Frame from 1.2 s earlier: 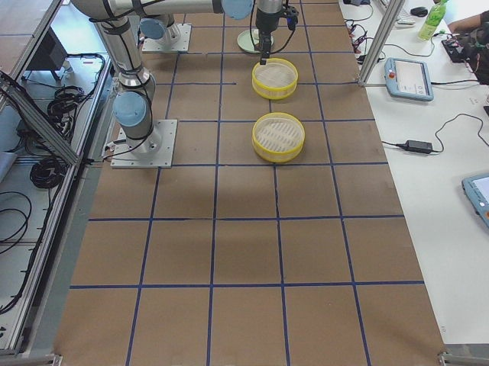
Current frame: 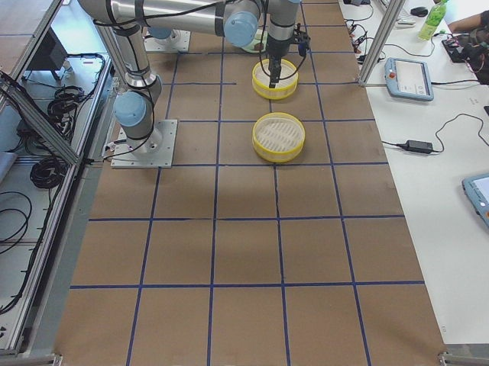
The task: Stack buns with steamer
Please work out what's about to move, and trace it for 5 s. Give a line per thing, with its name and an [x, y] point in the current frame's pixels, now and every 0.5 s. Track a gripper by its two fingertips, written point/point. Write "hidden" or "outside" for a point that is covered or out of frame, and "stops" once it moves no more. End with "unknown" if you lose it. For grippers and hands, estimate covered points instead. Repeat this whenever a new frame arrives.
yellow steamer basket: [278, 137] [278, 137] [278, 137] [278, 137] [278, 137] [278, 137] [283, 133] [288, 100] [285, 84] [282, 71] [280, 68]
white bun: hidden hidden [258, 36] [261, 39] [267, 46] [274, 52] [277, 60] hidden hidden hidden hidden
left gripper: outside outside [258, 36]/[258, 32] [261, 39]/[262, 35] [267, 46]/[268, 42] [274, 52]/[274, 49] [279, 59]/[275, 56] [280, 62]/[275, 60] [272, 56]/[268, 53] [264, 47]/[261, 45] [261, 45]/[258, 43]
right gripper: [272, 88]/[273, 83] [276, 116]/[277, 111] [280, 143]/[281, 138] [282, 157]/[283, 152] [282, 157]/[283, 153] [282, 157]/[284, 154] [286, 152]/[288, 149] [289, 116]/[291, 113] [284, 99]/[285, 96] [277, 85]/[278, 82] [275, 82]/[275, 79]

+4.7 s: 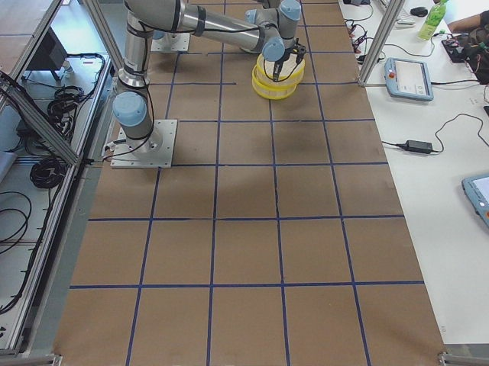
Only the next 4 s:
left gripper: [261, 45]/[258, 43] [261, 46]/[258, 43] [261, 46]/[258, 44] [263, 48]/[260, 46] [268, 51]/[264, 49] [272, 54]/[268, 52] [274, 56]/[270, 54] stops
right gripper: [275, 81]/[276, 78] [274, 82]/[275, 79] [274, 83]/[275, 80] [273, 84]/[274, 81] [272, 85]/[273, 82] [271, 85]/[272, 82] [270, 82]/[271, 79] [270, 76]/[271, 72] [270, 71]/[271, 66]

